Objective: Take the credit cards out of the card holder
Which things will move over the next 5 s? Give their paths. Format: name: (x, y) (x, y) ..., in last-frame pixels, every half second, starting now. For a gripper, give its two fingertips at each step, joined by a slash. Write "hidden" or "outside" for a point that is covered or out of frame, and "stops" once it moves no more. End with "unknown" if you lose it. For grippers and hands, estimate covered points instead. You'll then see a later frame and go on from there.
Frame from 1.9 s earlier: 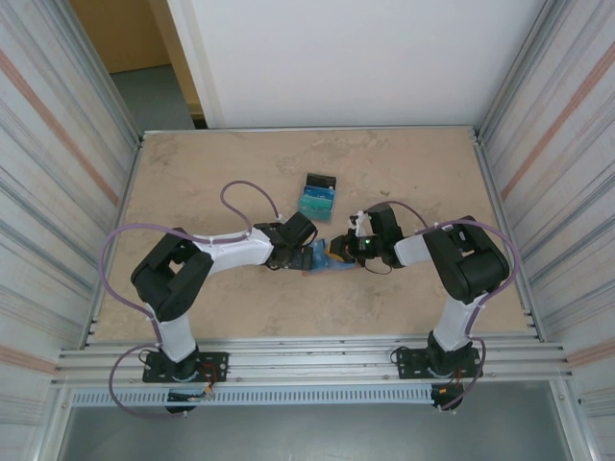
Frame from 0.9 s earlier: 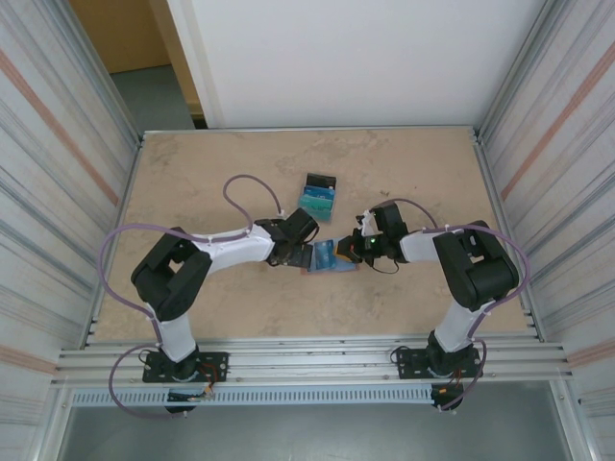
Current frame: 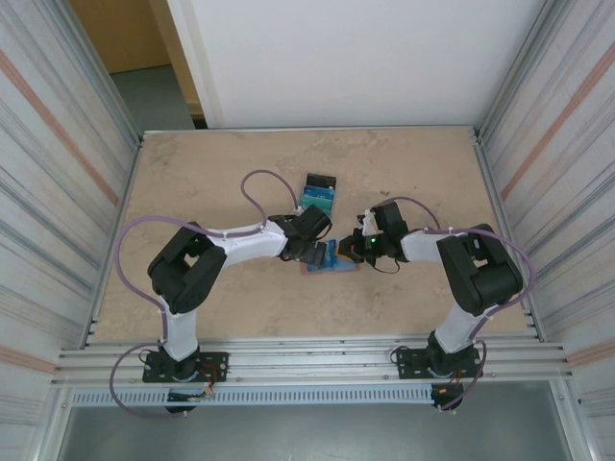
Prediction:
pink card holder with clear sleeves: (329, 256) (328, 256) (324, 256) (317, 255) stops
blue credit card: (326, 255) (325, 253) (331, 249) (338, 221) (328, 189) (322, 183) (321, 184) (320, 185) (320, 188) (322, 192) (322, 194)
robot's left gripper: (284, 245)/(315, 253) (285, 245)/(316, 253) (281, 244)/(312, 251) (270, 244)/(301, 252) (261, 243)/(294, 248) (247, 245)/(281, 246) (242, 243)/(276, 243) (239, 242)/(273, 241) stops
robot's right gripper: (335, 251)/(336, 251) (327, 252)/(330, 254) (335, 247)/(336, 248) (340, 221)/(341, 221) (330, 185)/(330, 184) (329, 179)/(330, 179) (325, 181)/(326, 181) (322, 184)/(322, 183) (321, 186)/(322, 186) (321, 196)/(322, 195) (324, 191)/(328, 185)

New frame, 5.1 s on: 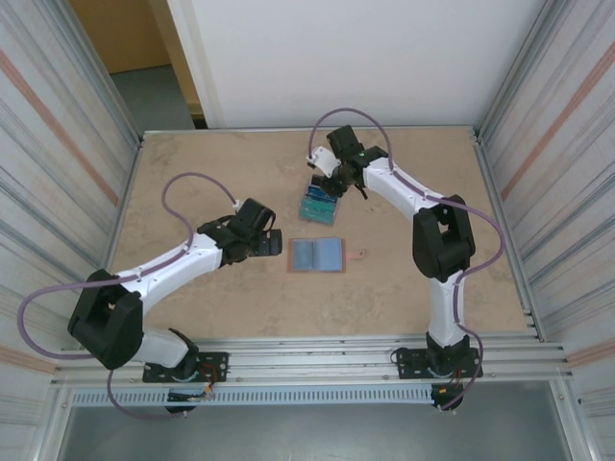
pink card holder with clear sleeves: (316, 255) (316, 255) (316, 255) (316, 255) (316, 255) (316, 255) (329, 251) (335, 248) (335, 248) (334, 249) (326, 254)
robot's left gripper: (238, 241)/(273, 239) (235, 240)/(269, 238) (216, 249)/(249, 241) (212, 251)/(245, 242) (214, 251)/(246, 242) (216, 251)/(249, 242) (221, 250)/(254, 242) (226, 250)/(259, 244) (228, 249)/(262, 243) stops
robot's right gripper: (327, 184)/(332, 177) (338, 182)/(345, 178) (305, 250)/(313, 247) (290, 259)/(304, 256) (290, 261)/(306, 258) (298, 260)/(303, 259) (309, 256)/(318, 254) (323, 250)/(326, 249) (312, 251)/(326, 248) (311, 255)/(326, 252) (314, 255)/(315, 255)

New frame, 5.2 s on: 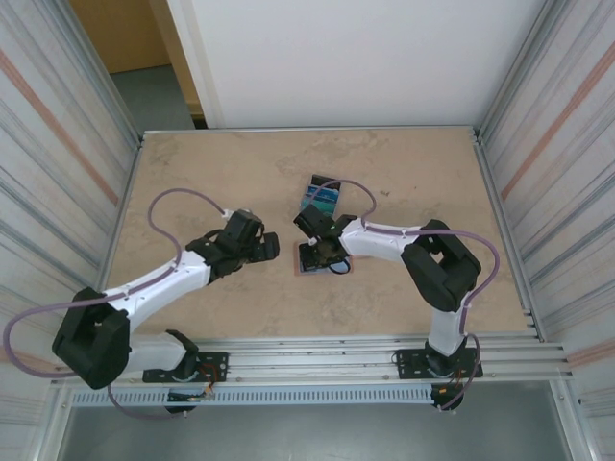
pink card holder with clear sleeves: (323, 256) (329, 255) (338, 251) (346, 248) (345, 248) (344, 248) (340, 254) (335, 260) stops
robot's left gripper: (238, 247)/(271, 242) (256, 257)/(289, 254) (256, 256)/(289, 253) (265, 250)/(298, 247) (264, 250)/(296, 244) (259, 251)/(291, 244) (260, 252)/(292, 245) (275, 255)/(307, 250) (278, 260)/(310, 262) stops
robot's right gripper: (309, 261)/(309, 261) (310, 260)/(316, 259) (322, 252)/(331, 250) (337, 248)/(347, 248) (321, 253)/(338, 251) (324, 253)/(339, 251) (326, 251)/(328, 251) (322, 260)/(325, 260) (322, 257)/(325, 257) (332, 256)/(342, 256) (343, 256)/(353, 256)

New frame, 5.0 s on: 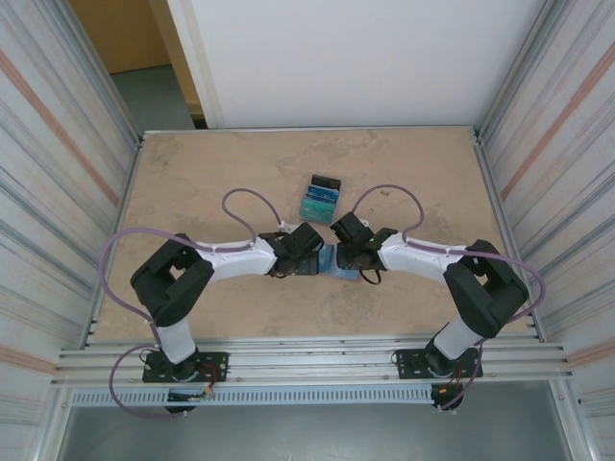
robot's left gripper: (278, 264)/(310, 265) (282, 274)/(315, 275) (268, 273)/(301, 272) (275, 271)/(308, 270) (277, 271)/(309, 271) (276, 271)/(309, 271) (276, 271)/(309, 271) (276, 271)/(309, 271) (271, 269)/(303, 267) stops
robot's right gripper: (343, 256)/(353, 256) (361, 243)/(371, 245) (328, 257)/(332, 258) (324, 262)/(329, 263) (323, 265)/(330, 266) (322, 266)/(328, 267) (321, 264)/(324, 265) (319, 261)/(320, 261) (324, 258)/(324, 258) (323, 258)/(326, 259) (317, 259)/(319, 260)

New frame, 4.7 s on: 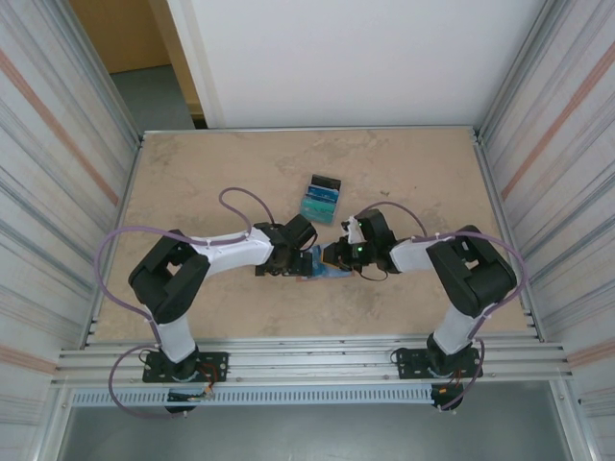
blue credit card: (314, 260) (314, 260) (317, 258) (330, 250) (339, 222) (331, 208) (323, 195) stops
robot's left gripper: (270, 268)/(303, 268) (270, 268)/(303, 268) (270, 268)/(303, 268) (270, 267)/(302, 267) (264, 252)/(298, 251) (233, 251)/(267, 244) (228, 250)/(262, 242) (228, 250)/(262, 242) (228, 251)/(262, 244) (227, 251)/(261, 243) (223, 249)/(256, 240)
robot's right gripper: (319, 258)/(322, 260) (318, 259)/(320, 260) (323, 255)/(323, 256) (338, 248)/(338, 249) (341, 210)/(342, 210) (322, 195)/(323, 195) (319, 192)/(320, 191) (326, 186)/(326, 185) (323, 184)/(323, 183) (325, 191)/(325, 190) (326, 194)/(334, 184)

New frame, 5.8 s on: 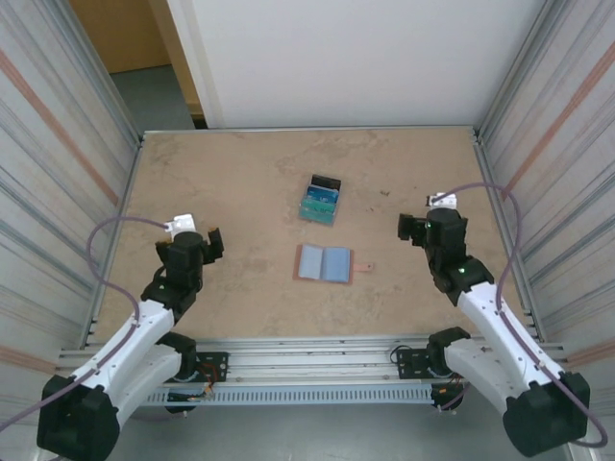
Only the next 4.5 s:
robot's left gripper: (172, 238)/(208, 230) (157, 233)/(194, 225) (169, 224)/(205, 222) (178, 218)/(213, 218) (188, 218)/(221, 219) (186, 213)/(219, 214) stops
robot's right gripper: (409, 213)/(447, 216) (430, 217)/(466, 228) (436, 215)/(471, 229) (431, 221)/(466, 232) (428, 219)/(462, 229) (431, 215)/(464, 225) (423, 213)/(455, 221) (410, 211)/(440, 213) stops

